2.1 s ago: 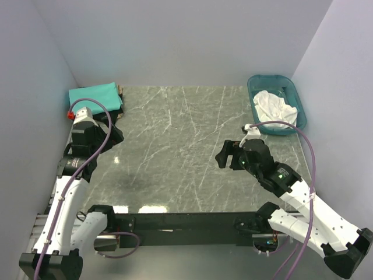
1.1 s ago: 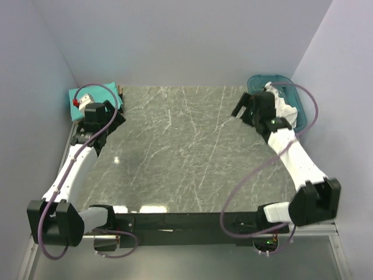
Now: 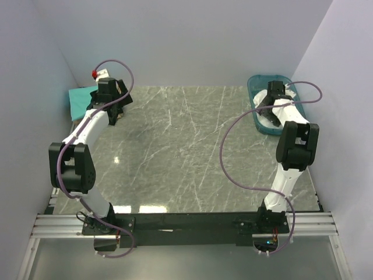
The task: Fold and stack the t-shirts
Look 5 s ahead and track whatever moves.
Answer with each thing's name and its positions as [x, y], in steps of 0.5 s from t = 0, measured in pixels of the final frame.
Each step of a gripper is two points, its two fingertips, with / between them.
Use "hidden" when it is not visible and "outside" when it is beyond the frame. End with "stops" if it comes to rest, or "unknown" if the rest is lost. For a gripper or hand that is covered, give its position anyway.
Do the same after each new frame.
white t-shirt with robot arm print: [274, 110] [274, 109] [277, 105] [265, 92] [214, 76] [178, 143] stops
robot's left gripper: [109, 106]/[127, 98] [110, 107]/[127, 99] [113, 107]/[129, 98] [110, 103]/[125, 91] [105, 108]/[120, 96] [103, 139]/[118, 126] [110, 165]/[122, 150] [112, 165]/[122, 151] [114, 164]/[124, 151] [117, 156]/[124, 147] [124, 147]/[125, 147]
robot's right gripper: [261, 114]/[275, 124] [273, 118]/[273, 118] [293, 91]/[293, 91] [284, 43]/[284, 43] [249, 24]/[253, 24] [214, 138]/[231, 142] [219, 161]/[235, 167] [226, 165]/[242, 174] [231, 167]/[245, 177] [234, 171]/[242, 177] [237, 174]/[238, 174]

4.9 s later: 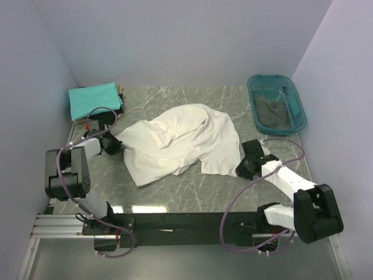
white t-shirt with robot arm print: [180, 142] [184, 141] [187, 136] [190, 134] [191, 133] [193, 135] [193, 135] [193, 135] [193, 135] [191, 136] [189, 137]
robot's left gripper: [123, 149]/[124, 148] [129, 127]/[129, 127] [132, 96]/[132, 96] [148, 81]/[148, 81] [153, 77]/[155, 75] [144, 120]/[151, 115] [136, 132]/[145, 127] [136, 138]/[144, 134] [139, 137]/[145, 134] [142, 133]/[142, 133] [136, 137]/[136, 137]
robot's right gripper: [237, 174]/[238, 175] [242, 166]/[242, 166] [255, 157]/[255, 157] [257, 158]/[257, 158] [255, 158]/[255, 158] [252, 160]/[252, 160] [250, 160]/[250, 160] stops

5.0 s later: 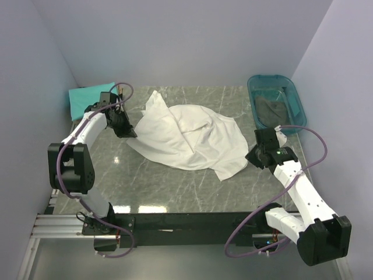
white t-shirt with robot arm print: [189, 137] [189, 138] [189, 138] [189, 138] [189, 138] [189, 137] [187, 127] [188, 117] [200, 124] [195, 152] [183, 136]
robot's left gripper: [136, 136]/[136, 136] [123, 142]/[132, 137] [121, 149]/[126, 146] [125, 149]/[130, 146] [126, 148]/[131, 145] [128, 146]/[128, 146] [121, 118]/[121, 118] [107, 64]/[107, 64] [57, 83]/[57, 83] [87, 83]/[87, 83] [102, 85]/[102, 85]
robot's right gripper: [248, 159]/[248, 159] [247, 156]/[247, 156] [247, 157]/[247, 157] [248, 157]/[248, 157] [248, 157]/[248, 157] [248, 156]/[248, 156] [248, 134]/[248, 134] [262, 65]/[262, 65] [322, 71]/[322, 71] [285, 55]/[285, 55] [259, 57]/[259, 57]

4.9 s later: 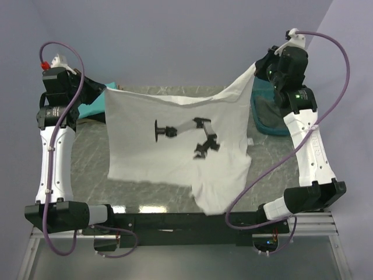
white t-shirt with robot arm print: [184, 142] [178, 94] [197, 121] [184, 136] stops
robot's left gripper: [103, 87]/[103, 87] [69, 83]/[69, 83] [25, 89]/[25, 89] [100, 101]/[105, 95] [116, 109]/[127, 100] [129, 139]/[140, 130] [130, 152]/[142, 143] [131, 153]/[142, 145] [128, 148]/[140, 140] [128, 142]/[140, 135] [117, 136]/[129, 128]
robot's right gripper: [257, 62]/[257, 62] [291, 49]/[291, 49] [359, 22]/[359, 22] [251, 42]/[256, 43] [235, 86]/[252, 92] [223, 124]/[238, 130] [223, 141]/[239, 146] [223, 145]/[237, 151] [229, 140]/[243, 146] [232, 137]/[246, 143] [230, 131]/[245, 136]

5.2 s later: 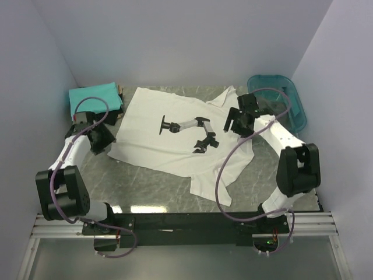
robot's left gripper: [105, 149]/[115, 141] [102, 158]/[110, 151] [105, 158]/[112, 152] [110, 151]/[110, 151] [109, 152]/[109, 152] [110, 153]/[110, 153] [109, 153]/[109, 153] [109, 153]/[109, 153] [109, 153]/[109, 153] [108, 154]/[108, 154] [105, 152]/[105, 152]
robot's right gripper: [226, 131]/[241, 136] [227, 145]/[242, 150] [229, 148]/[244, 155] [228, 158]/[243, 165] [224, 187]/[236, 192] [223, 201]/[233, 205] [222, 204]/[227, 206] [224, 202]/[224, 202] [211, 190]/[211, 190] [207, 197]/[207, 197] [212, 206]/[212, 206]

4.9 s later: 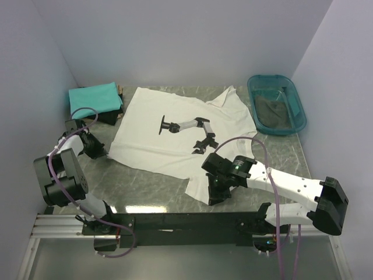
white t-shirt with robot arm print: [185, 138] [184, 142] [184, 144] [186, 141] [187, 136] [188, 132] stops
robot's left gripper: [107, 153]/[107, 153] [104, 154]/[104, 154] [104, 156]/[104, 156] [107, 145]/[107, 145] [111, 124]/[111, 124] [119, 112]/[119, 112] [120, 113]/[126, 109] [117, 134]/[127, 127] [114, 141]/[123, 135] [116, 141]/[121, 137] [119, 139]/[119, 139]
robot's right gripper: [209, 205]/[209, 205] [215, 210]/[215, 210] [216, 211]/[216, 211] [221, 187]/[221, 187] [230, 164]/[230, 164] [235, 144]/[235, 144] [234, 140]/[237, 141] [230, 153]/[242, 158] [230, 173]/[241, 179] [230, 174]/[239, 179] [237, 178]/[237, 178]

